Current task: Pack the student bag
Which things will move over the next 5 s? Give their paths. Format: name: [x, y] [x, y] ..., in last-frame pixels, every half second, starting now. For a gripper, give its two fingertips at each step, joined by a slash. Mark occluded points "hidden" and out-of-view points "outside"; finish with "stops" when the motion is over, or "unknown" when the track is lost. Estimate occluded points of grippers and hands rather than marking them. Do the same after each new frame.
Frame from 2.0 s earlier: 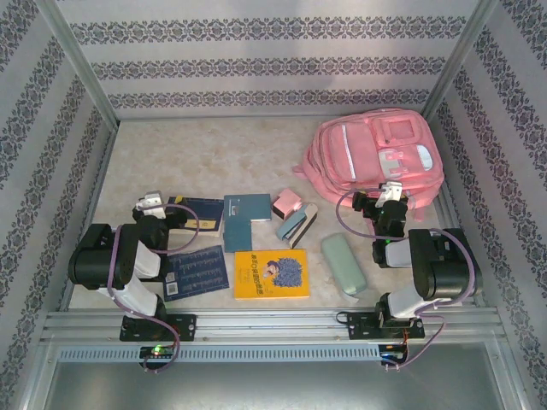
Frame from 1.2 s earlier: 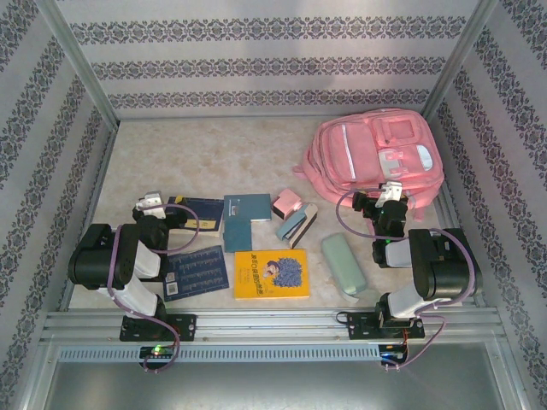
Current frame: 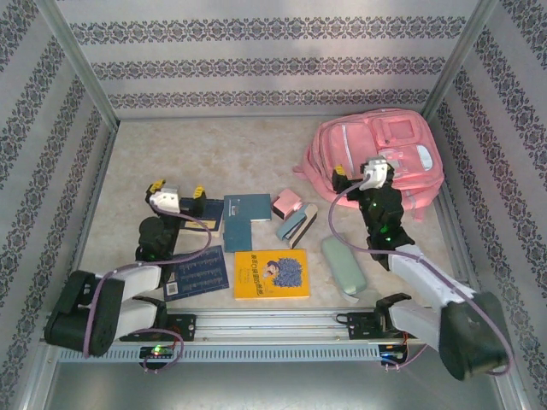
pink backpack: [373, 160] [373, 160] [373, 160] [373, 160] [368, 161] [360, 160] [351, 158] [343, 157] stops
robot's left gripper: [166, 181]/[198, 185] [207, 142]/[241, 150] [214, 169]/[247, 176] [226, 190]/[256, 197] [229, 197]/[255, 203] [238, 191]/[261, 196] [284, 191]/[297, 195] [315, 196]/[324, 201] [309, 194]/[318, 199] [314, 195]/[320, 198] [325, 197]/[325, 197]
robot's right gripper: [340, 166]/[373, 163] [319, 147]/[356, 141] [346, 157]/[376, 168] [343, 145]/[362, 152] [334, 164]/[344, 168] [332, 151]/[332, 151] [333, 134]/[333, 135] [331, 120]/[332, 121] [329, 121]/[329, 121] stops

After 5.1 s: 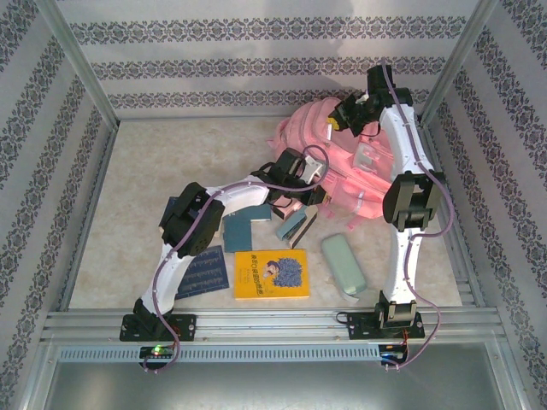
robot's left gripper: [325, 197]/[325, 197] [327, 194]/[328, 194] [296, 189]/[296, 189] [274, 186]/[275, 186] [272, 188]/[273, 188] [272, 190]/[272, 190] [271, 192]/[272, 192] [285, 193]/[285, 193] [282, 196]/[282, 196] [278, 198]/[279, 198] [276, 200]/[276, 200]
robot's right gripper: [328, 122]/[329, 123] [343, 130]/[352, 140] [335, 165]/[348, 171] [316, 182]/[331, 188] [317, 193]/[334, 198] [318, 194]/[327, 197] [324, 185]/[325, 185] [317, 179]/[330, 185] [322, 174]/[339, 181] [330, 150]/[348, 159] [330, 155]/[341, 164]

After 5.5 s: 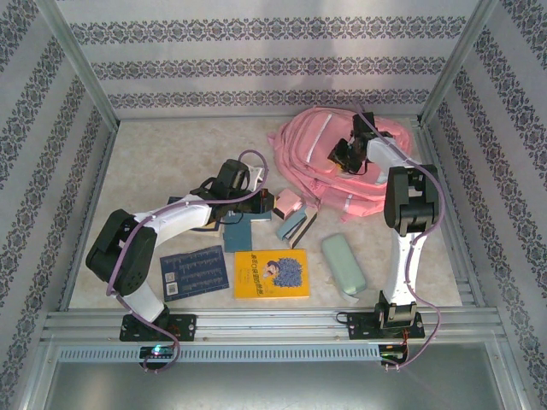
pink backpack: [343, 161] [339, 159] [336, 157] [332, 156] [330, 164] [323, 167] [321, 168] [319, 169] stops
robot's left gripper: [275, 203]/[275, 203] [273, 191]/[280, 192] [281, 186]/[292, 188] [284, 191]/[292, 196] [280, 189]/[283, 197] [287, 196]/[287, 203] [279, 199]/[279, 204] [282, 203]/[282, 208] [286, 209]/[287, 214] [290, 209]/[291, 213] [293, 209]/[293, 211]
robot's right gripper: [331, 160]/[335, 164] [334, 152]/[334, 152] [336, 141]/[336, 142] [337, 140]/[337, 141] [333, 146]/[334, 146] [325, 148]/[326, 149] [325, 149]/[325, 149] [320, 150]/[321, 151] stops

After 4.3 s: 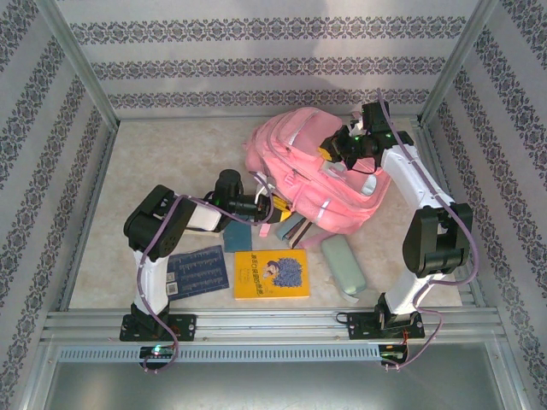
pink backpack: [318, 170] [318, 171] [317, 172] [315, 174] [314, 175] [313, 176] [312, 178] [311, 178] [309, 179] [311, 178] [314, 173]
robot's left gripper: [290, 209]/[290, 213] [292, 209]/[292, 214] [292, 209]/[292, 210] [273, 203]/[274, 203] [277, 211]/[279, 217] [280, 221]/[285, 229] [285, 218]/[291, 227] [287, 216]/[289, 219] [284, 219]/[285, 219] [273, 211]/[273, 211] [275, 195]/[275, 195]
robot's right gripper: [319, 150]/[319, 151] [318, 151]/[319, 152] [318, 153]/[318, 154] [318, 160]/[318, 161] [316, 160]/[317, 161] [314, 161]/[315, 161] [313, 162]/[313, 162] [308, 161]/[308, 162] [309, 163]/[309, 164] [313, 164]/[313, 164] [317, 155]/[320, 155]

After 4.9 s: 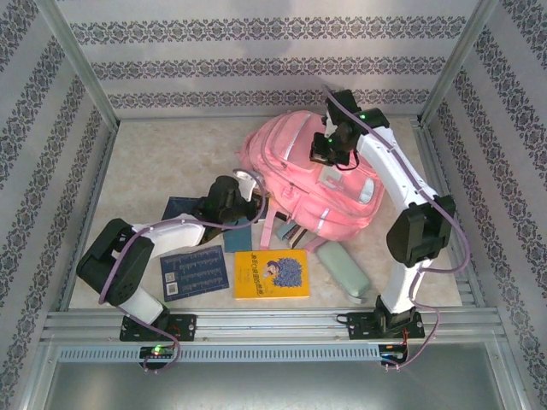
pink backpack: [311, 174] [326, 168] [335, 166] [337, 166] [337, 160] [336, 158] [336, 156] [333, 156] stops
robot's left gripper: [269, 199]/[269, 199] [292, 195]/[292, 195] [304, 197]/[304, 197] [309, 200]/[309, 200] [307, 200]/[307, 200] [285, 196]/[285, 196] [281, 180]/[281, 180] [297, 183]/[298, 183] [245, 188]/[249, 188] [240, 197]/[244, 197] [240, 198]/[244, 197]
robot's right gripper: [316, 160]/[316, 161] [332, 139]/[343, 140] [342, 190]/[354, 207] [340, 183]/[344, 203] [353, 190]/[353, 192] [361, 185]/[361, 186] [364, 153]/[372, 168] [338, 173]/[346, 189] [305, 180]/[312, 195] [295, 171]/[302, 186] [277, 163]/[293, 161]

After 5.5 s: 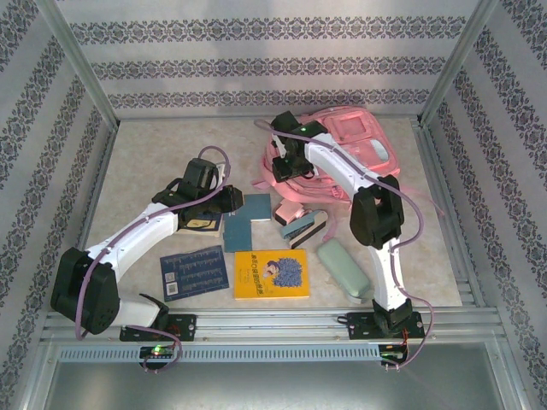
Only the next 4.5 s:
pink backpack: [331, 156] [332, 156] [334, 157] [335, 157] [337, 157] [337, 158] [338, 160] [339, 162] stops
robot's left gripper: [238, 200]/[242, 199] [237, 201]/[241, 200] [262, 183]/[274, 184] [293, 179]/[304, 181] [295, 175]/[307, 179] [296, 175]/[307, 178] [297, 178]/[297, 179] [290, 177]/[300, 180] [302, 175]/[306, 176] [300, 180]/[306, 181]
robot's right gripper: [282, 178]/[294, 175] [292, 180]/[293, 180] [306, 160]/[306, 160] [304, 162]/[305, 163] [304, 160]/[305, 160] [303, 162]/[303, 162] [304, 166]/[304, 166] stops

